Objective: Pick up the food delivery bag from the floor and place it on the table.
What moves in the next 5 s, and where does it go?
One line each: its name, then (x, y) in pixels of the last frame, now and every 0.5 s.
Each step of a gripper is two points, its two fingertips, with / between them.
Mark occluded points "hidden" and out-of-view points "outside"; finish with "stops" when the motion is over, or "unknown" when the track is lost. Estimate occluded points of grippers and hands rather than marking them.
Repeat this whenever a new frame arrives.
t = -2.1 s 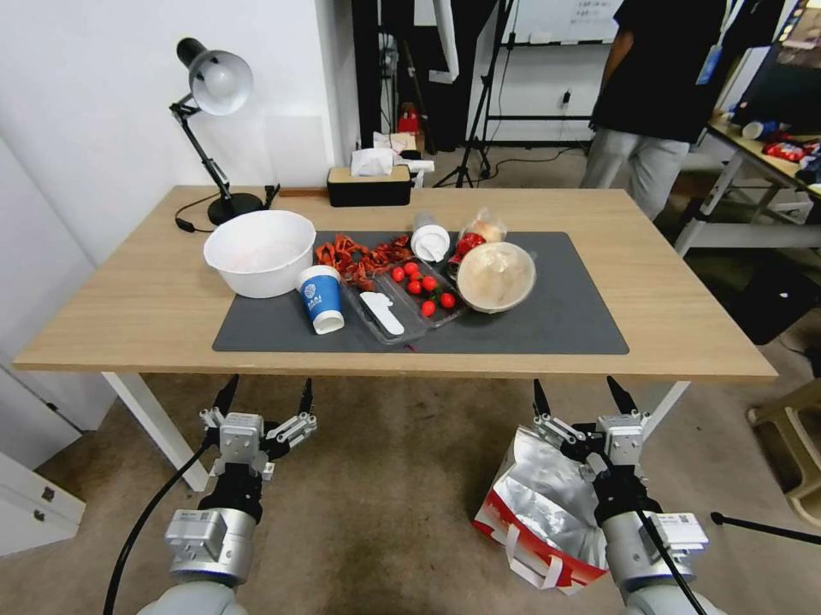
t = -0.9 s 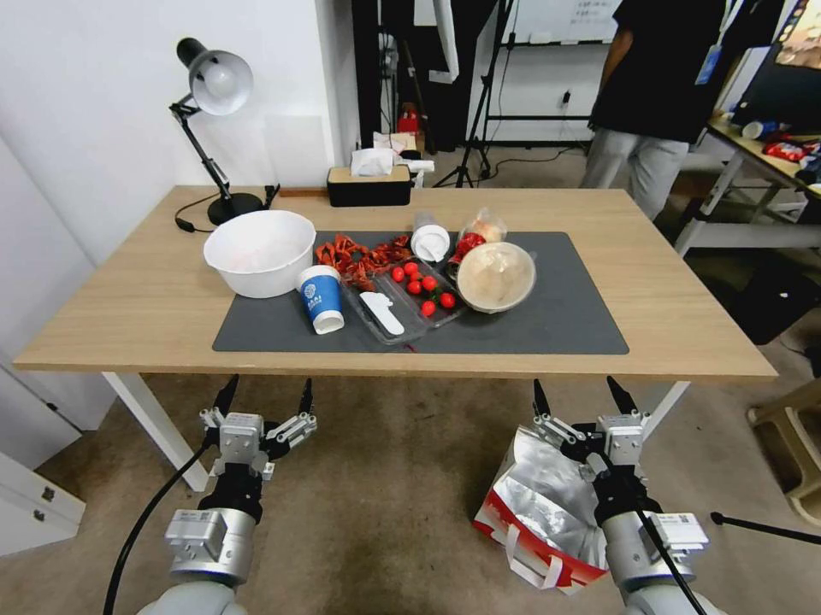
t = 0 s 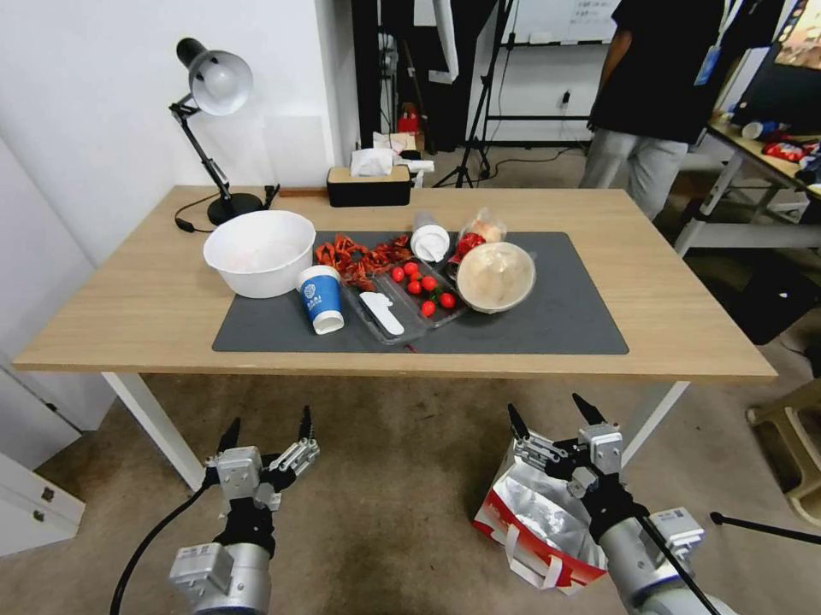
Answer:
red and white food delivery bag: (549, 512) (549, 512) (549, 512) (551, 508) (554, 505) (557, 501) (559, 498) (562, 496) (564, 492) (567, 488) (570, 485)

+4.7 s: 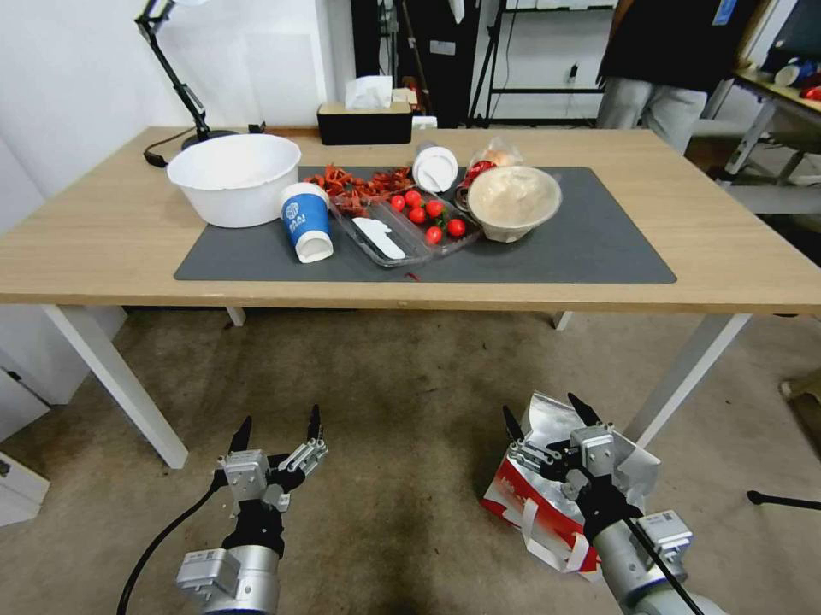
red and white food delivery bag: (568, 487) (571, 483) (574, 479) (577, 475) (580, 471) (584, 467) (588, 464) (592, 460) (596, 457) (602, 452) (603, 451)

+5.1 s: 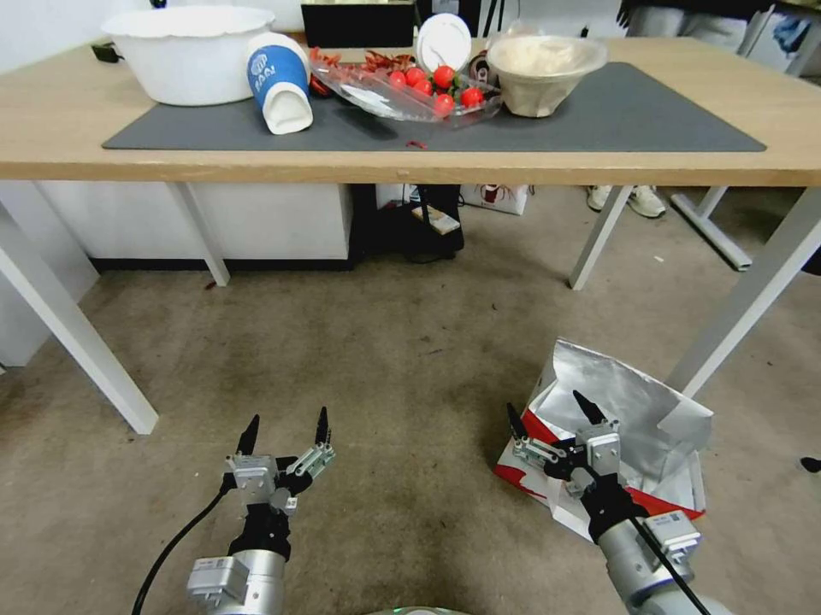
red and white food delivery bag: (603, 451) (603, 451) (603, 451) (603, 451) (603, 451) (603, 455) (603, 461) (587, 468) (600, 500) (608, 519) (605, 520)
robot's left gripper: (261, 417)/(325, 409) (258, 409)/(324, 405) (250, 411)/(317, 404) (249, 411)/(315, 403) (248, 412)/(314, 404) (247, 410)/(313, 403) (243, 408)/(309, 400) (240, 403)/(307, 395) (232, 395)/(301, 386) stops
robot's right gripper: (574, 394)/(510, 407) (615, 329)/(560, 351) (626, 321)/(594, 357) (605, 349)/(581, 386) (607, 356)/(585, 393) (598, 379)/(584, 401) (593, 393)/(591, 395) (581, 388)/(581, 388) (557, 410)/(557, 411) (558, 418)/(558, 419) (555, 420)/(555, 420)

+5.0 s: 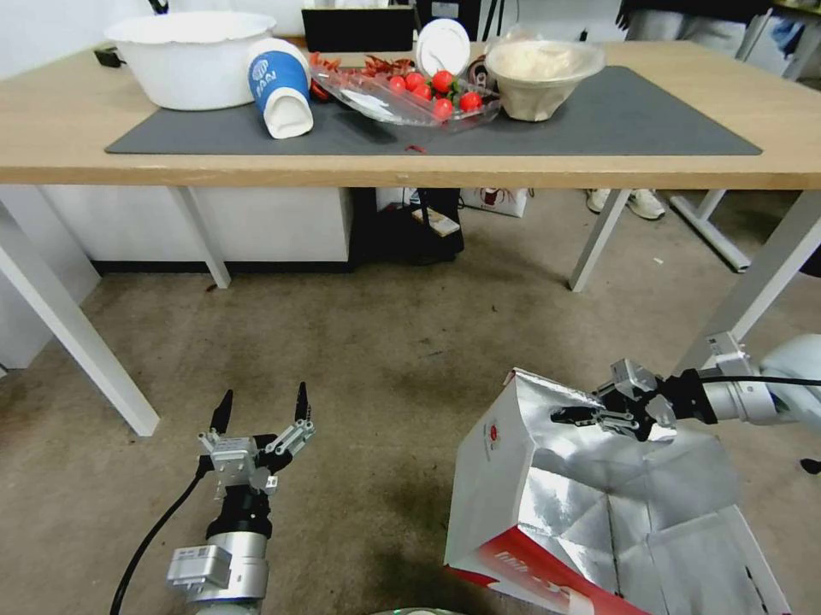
robot's left gripper: (235, 391)/(304, 383) (239, 388)/(309, 385) (244, 388)/(315, 388) stops

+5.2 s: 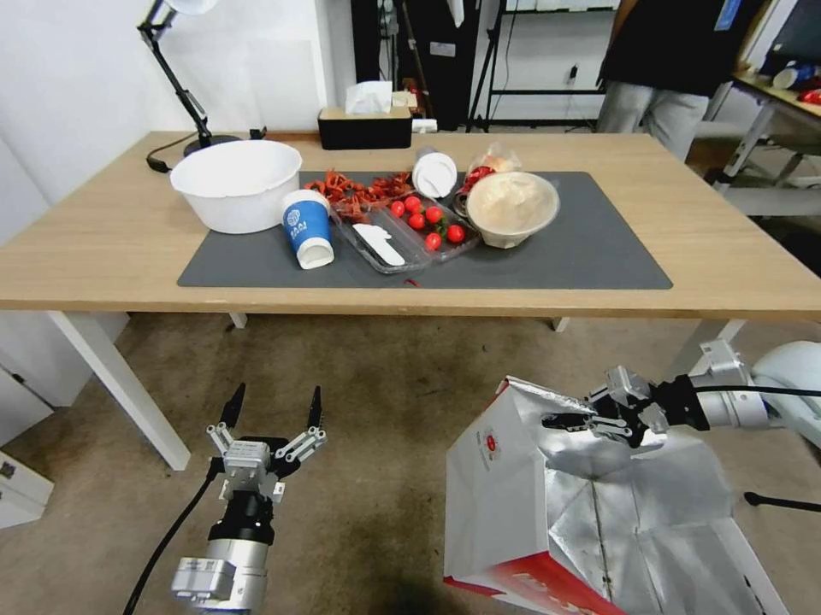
red and white food delivery bag: (600, 524) (602, 524) (601, 524) (603, 525) (604, 525) (595, 524) (602, 525) (609, 525) (609, 525) (607, 524) (579, 466)
robot's left gripper: (247, 384)/(319, 388) (249, 385)/(321, 388) (250, 385)/(322, 389) (250, 385)/(322, 389) (250, 386)/(323, 390) (251, 385)/(323, 390) (251, 387)/(324, 391) (251, 389)/(323, 393) (258, 391)/(329, 397) (261, 398)/(331, 405) (253, 398)/(324, 403)
robot's right gripper: (547, 425)/(547, 425) (546, 425)/(546, 426) (546, 425)/(546, 425) (545, 426)/(545, 426) (545, 426)/(545, 427) (545, 427)/(545, 427) (545, 427)/(545, 427) (546, 426)/(546, 426) (546, 426)/(546, 427) (543, 426)/(543, 426) (542, 382)/(542, 382)

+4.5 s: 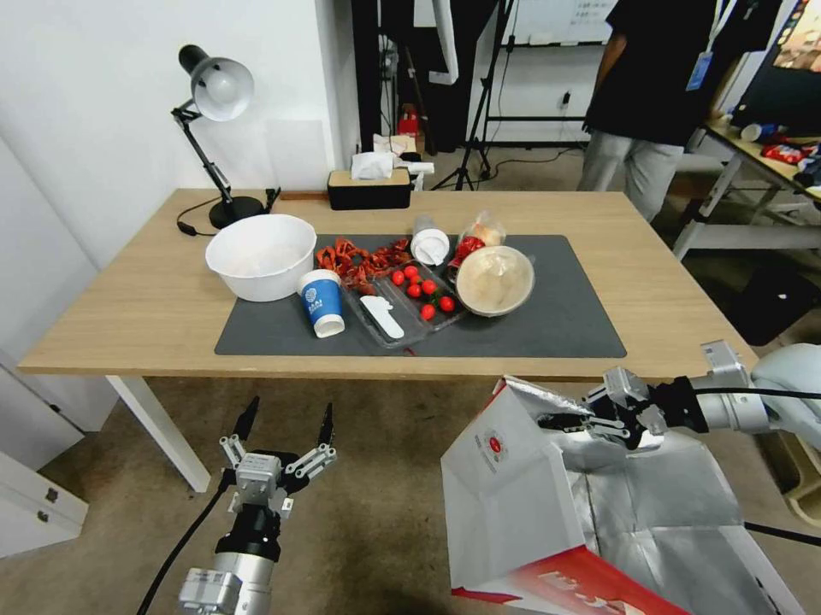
red and white food delivery bag: (607, 524) (579, 466) (560, 392) (554, 295) (548, 199) (588, 204) (627, 209) (656, 216) (641, 230) (632, 237) (633, 238)
robot's left gripper: (261, 398)/(331, 405) (253, 398)/(324, 403) (245, 396)/(317, 398) (244, 394)/(317, 397) (249, 395)/(321, 398) stops
robot's right gripper: (543, 426)/(543, 426) (542, 382)/(542, 382) (532, 301)/(532, 301) (539, 218)/(539, 218) (625, 134)/(625, 134) (693, 127)/(693, 127) (722, 155)/(722, 155) (742, 192)/(742, 192) (715, 200)/(715, 200) (701, 211)/(701, 211) (704, 214)/(702, 213)

